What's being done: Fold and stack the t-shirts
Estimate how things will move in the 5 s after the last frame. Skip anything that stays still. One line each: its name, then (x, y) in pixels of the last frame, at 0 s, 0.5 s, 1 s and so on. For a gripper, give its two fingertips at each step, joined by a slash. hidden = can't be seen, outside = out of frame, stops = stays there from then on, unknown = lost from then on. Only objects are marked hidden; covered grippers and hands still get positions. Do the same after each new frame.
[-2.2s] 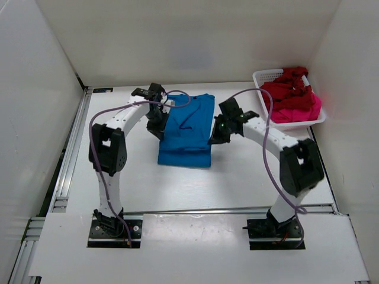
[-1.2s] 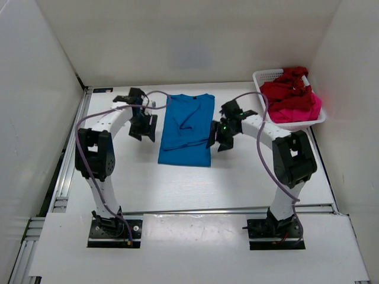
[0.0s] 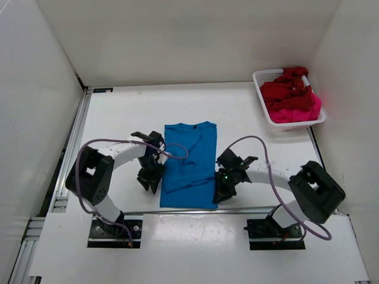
robot's left gripper: (148, 189)/(155, 192) (160, 177)/(169, 190) (167, 182)/(174, 195) (168, 187)/(169, 189) (170, 164)/(173, 167) (159, 162)/(168, 169) (155, 154)/(167, 162) (150, 173)/(164, 182) (132, 175)/(148, 183) (149, 180)/(163, 190) (161, 190)/(172, 199)
robot's right gripper: (213, 201)/(215, 201) (215, 190)/(226, 193) (224, 199)/(234, 203) (223, 200)/(233, 205) (219, 197)/(229, 201) (214, 178)/(216, 179) (194, 176)/(194, 176) (201, 181)/(214, 181) (190, 204)/(202, 195) (215, 201)/(228, 200) (208, 205)/(220, 205)

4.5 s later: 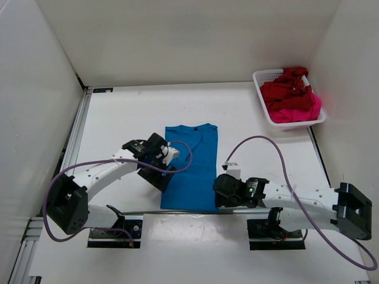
blue t-shirt: (190, 169) (190, 169) (190, 169) (190, 169) (190, 170) (191, 161) (191, 146) (191, 142) (192, 139) stops
robot's left gripper: (151, 181)/(165, 191) (162, 190)/(172, 200) (155, 194)/(167, 203) (154, 203)/(165, 211) (164, 205)/(166, 207) (164, 200)/(165, 201) (164, 151)/(165, 151) (169, 131)/(170, 132) (169, 125)/(175, 126) (144, 111)/(159, 113) (142, 124)/(157, 126)
robot's right gripper: (215, 201)/(228, 200) (208, 205)/(219, 205) (205, 204)/(215, 205) (205, 204)/(215, 205) (210, 206)/(216, 207) (215, 203)/(215, 203) (215, 151)/(215, 151) (216, 130)/(216, 130) (216, 126)/(218, 127) (213, 115)/(217, 115) (189, 133)/(189, 133)

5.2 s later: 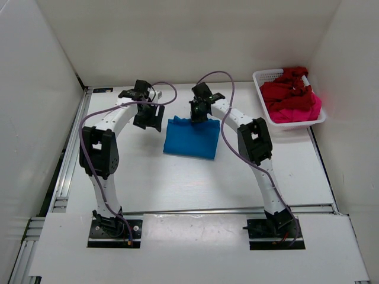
blue t-shirt: (192, 138) (192, 138) (192, 138) (193, 136) (193, 136) (193, 136) (193, 136) (193, 136) (187, 135) (162, 131) (123, 121)
robot's left gripper: (146, 128)/(161, 131) (157, 136)/(173, 138) (160, 140)/(172, 141) (164, 143)/(172, 144) (168, 109)/(174, 111) (173, 118)/(179, 120) (158, 110)/(175, 114) (159, 139)/(173, 142) (169, 142)/(170, 142) (136, 127)/(137, 127) (85, 123)/(86, 123)
robot's right gripper: (192, 122)/(192, 122) (203, 113)/(203, 113) (210, 117)/(210, 117) (214, 110)/(214, 110) (214, 115)/(214, 115) (215, 120)/(215, 120) (217, 116)/(218, 116) (218, 106)/(222, 107) (223, 118)/(228, 120) (229, 119)/(234, 121) (232, 124)/(237, 125)

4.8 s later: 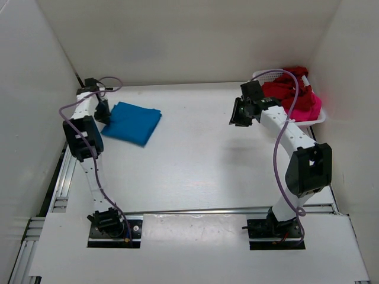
blue t-shirt: (131, 123) (112, 117) (107, 116) (107, 116) (103, 103) (102, 101) (109, 114) (110, 116) (109, 116) (106, 105) (106, 99)
robot's left gripper: (107, 124)/(108, 123) (78, 127)/(88, 124) (70, 110)/(88, 106) (99, 121)/(111, 120) (95, 108)/(107, 106) (99, 106)/(108, 104) (104, 121)/(116, 119) (92, 124)/(107, 119) (95, 128)/(108, 123) (88, 114)/(102, 111) (86, 109)/(102, 105)
robot's right gripper: (231, 122)/(236, 124) (231, 124)/(237, 125) (228, 127)/(233, 128) (226, 128)/(232, 129) (225, 132)/(231, 133) (222, 130)/(228, 130) (223, 132)/(229, 132) (224, 131)/(229, 131) (223, 131)/(229, 132) (221, 128)/(227, 129) (220, 129)/(229, 129)

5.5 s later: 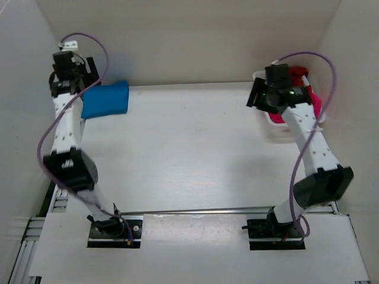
dark red t-shirt: (288, 92) (288, 92) (288, 92) (288, 92) (288, 92) (291, 91) (233, 103) (188, 142) (185, 158) (180, 165) (173, 161)
robot's left gripper: (72, 83)/(94, 79) (75, 134)/(101, 130) (90, 151)/(114, 148) (95, 136)/(116, 132) (94, 139)/(115, 135) (98, 143)/(118, 140) (95, 146)/(117, 143) (96, 140)/(118, 138) (109, 169)/(130, 171) (126, 176)/(135, 179) (151, 117)/(151, 117)
robot's right gripper: (248, 104)/(264, 108) (265, 109)/(281, 115) (275, 87)/(293, 95) (282, 90)/(294, 99) (288, 100)/(288, 100) (314, 61)/(314, 61) (246, 34)/(246, 34) (222, 86)/(223, 86) (233, 134)/(246, 137) (216, 131)/(227, 133) (215, 169)/(217, 169)

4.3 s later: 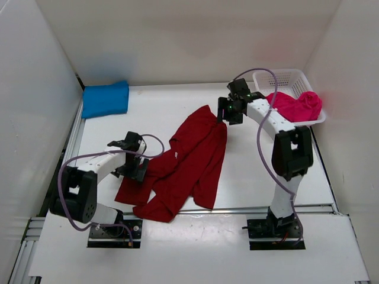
dark red t-shirt: (182, 167) (176, 163) (170, 159) (169, 159) (169, 159) (166, 152) (164, 145) (165, 146) (165, 146) (165, 146) (168, 136)
robot's left gripper: (119, 177)/(138, 182) (131, 153)/(132, 153) (163, 90)/(181, 94) (100, 135)/(119, 134) (103, 175)/(121, 173) (113, 172)/(114, 172) (112, 161)/(113, 161) (114, 164)/(116, 164) (114, 166)/(116, 166) (113, 171)/(115, 171) (110, 172)/(111, 172)
robot's right gripper: (217, 122)/(230, 123) (222, 142)/(222, 142) (201, 172)/(213, 170) (224, 187)/(239, 188) (221, 188)/(234, 189) (225, 189)/(225, 189) (206, 156)/(214, 159) (225, 157)/(232, 158) (222, 176)/(232, 176) (219, 172)/(222, 172) (222, 175)/(222, 175)

